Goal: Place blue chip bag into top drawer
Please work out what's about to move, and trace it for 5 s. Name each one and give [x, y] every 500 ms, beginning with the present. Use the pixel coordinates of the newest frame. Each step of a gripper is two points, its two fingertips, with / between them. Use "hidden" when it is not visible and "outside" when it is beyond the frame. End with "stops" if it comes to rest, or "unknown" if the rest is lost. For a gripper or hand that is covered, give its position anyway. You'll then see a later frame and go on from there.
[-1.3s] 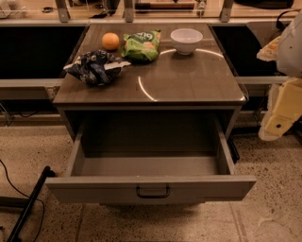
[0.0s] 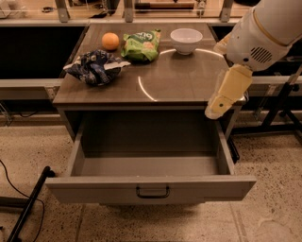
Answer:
blue chip bag: [96, 68] [96, 68] [96, 68] [96, 68] [96, 68] [96, 68] [96, 68] [96, 68] [96, 68] [96, 69] [104, 69]
gripper with yellow fingers: [211, 115]/[216, 49] [184, 110]/[196, 50] [156, 105]/[176, 52] [152, 102]/[171, 51] [135, 91]/[155, 48] [125, 88]/[144, 47] [115, 84]/[134, 46] [104, 83]/[122, 47] [96, 84]/[109, 53] [100, 79]/[106, 64] [111, 76]/[114, 69]

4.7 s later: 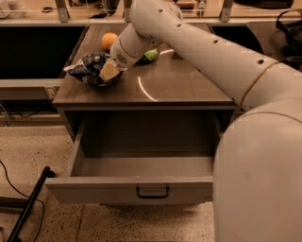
blue chip bag: [96, 69] [104, 69] [102, 76] [101, 88] [101, 105] [115, 121] [125, 130] [129, 132] [131, 135] [135, 139] [145, 156]
gripper with yellow fingers: [101, 78]/[105, 67] [111, 76]/[114, 69] [111, 83]/[113, 75] [112, 95]/[114, 87] [114, 112]/[116, 103] [125, 127]/[127, 119] [134, 137]/[136, 130] [138, 139]/[140, 132] [140, 142]/[142, 135] [140, 143]/[143, 133] [138, 150]/[144, 135]

